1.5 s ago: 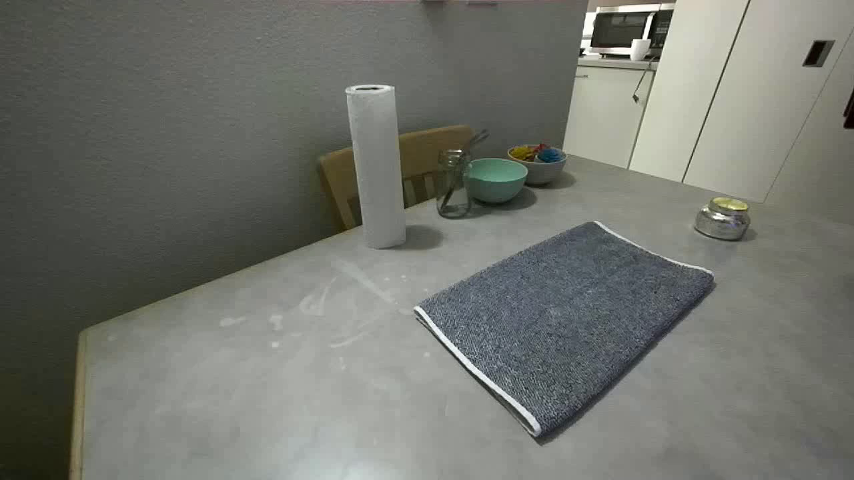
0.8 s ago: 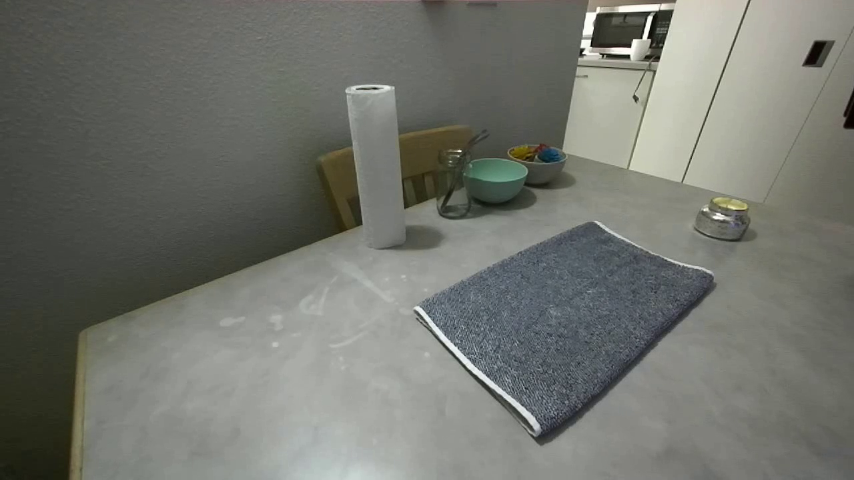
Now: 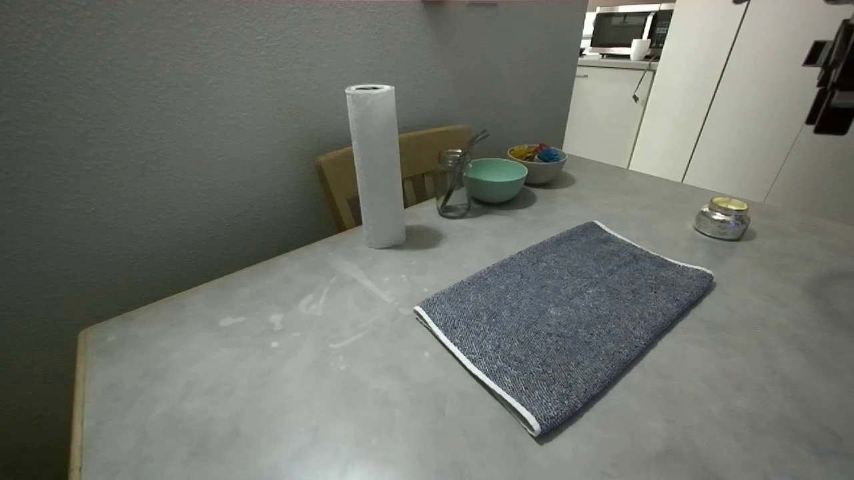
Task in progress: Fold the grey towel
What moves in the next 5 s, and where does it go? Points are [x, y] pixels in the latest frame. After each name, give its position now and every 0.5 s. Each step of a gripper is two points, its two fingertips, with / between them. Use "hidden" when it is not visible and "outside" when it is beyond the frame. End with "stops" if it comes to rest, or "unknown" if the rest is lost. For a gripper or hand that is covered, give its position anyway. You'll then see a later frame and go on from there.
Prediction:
gripper: [816, 122]/[828, 132] [726, 171]/[739, 189] [737, 162]/[731, 179] [703, 200]/[657, 222] [675, 209]/[613, 229] [616, 244]/[550, 267] [566, 292]/[513, 328] [548, 311]/[499, 351] [526, 319]/[487, 371] [500, 314]/[479, 369] [505, 337]/[468, 388]

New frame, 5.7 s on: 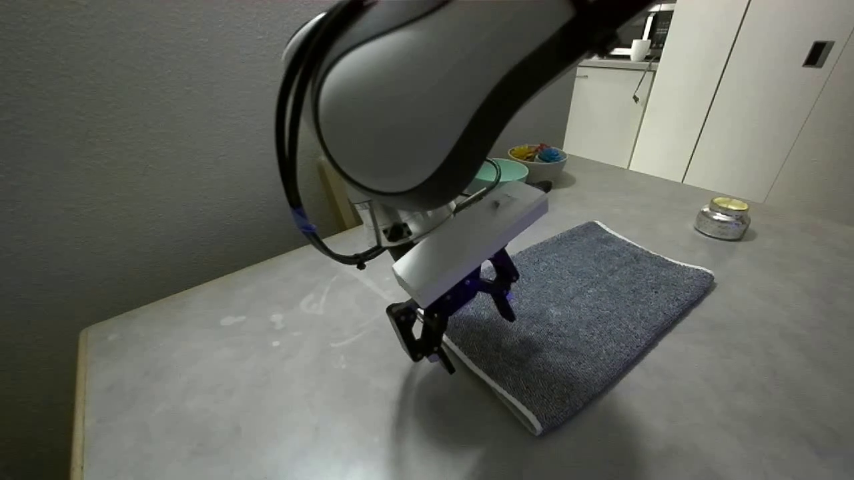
grey towel: [560, 316] [560, 316] [560, 316] [560, 316] [560, 316] [562, 316] [565, 316] [553, 320] [538, 316] [536, 312] [539, 309]
gripper: [504, 319]/[451, 366] [515, 315]/[463, 355] [516, 324]/[462, 361] [517, 327]/[462, 363] [520, 328]/[467, 366] [519, 330]/[470, 365] [503, 345]/[482, 360] [476, 352]/[472, 356] [443, 326]/[440, 330] [456, 277]/[453, 281] [459, 290]/[457, 294]

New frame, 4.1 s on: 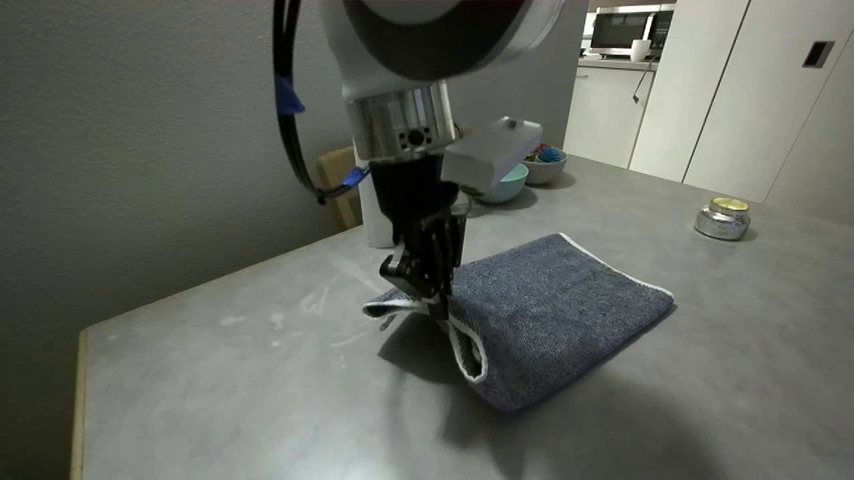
grey towel: [534, 315] [537, 311] [539, 308] [543, 305] [552, 304] [560, 303] [562, 304] [566, 296] [576, 288] [580, 283] [578, 278]
gripper: [444, 310]/[441, 315] [458, 280]/[455, 284] [459, 290]/[457, 294] [475, 263]/[472, 266] [537, 251]/[537, 254] [566, 248]/[567, 251] [565, 250]/[565, 253] [572, 242]/[572, 245] [589, 227]/[589, 229] [594, 221]/[593, 223] [592, 215]/[590, 217]

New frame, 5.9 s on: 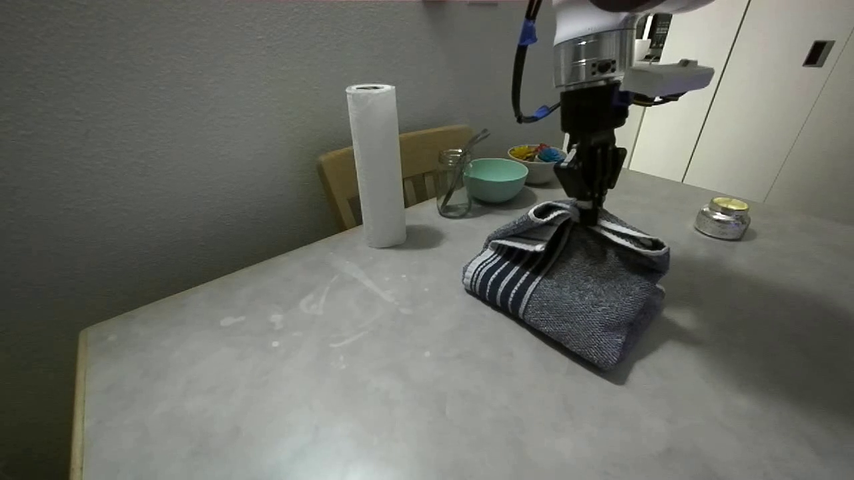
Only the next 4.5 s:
gripper: [593, 223]/[590, 224] [594, 228]/[591, 228] [590, 241]/[588, 241] [602, 235]/[599, 235] [596, 230]/[594, 227] [597, 230]/[595, 227] [606, 229]/[598, 216] [601, 216]/[582, 188] [613, 161]/[569, 141] [623, 141]/[575, 122]

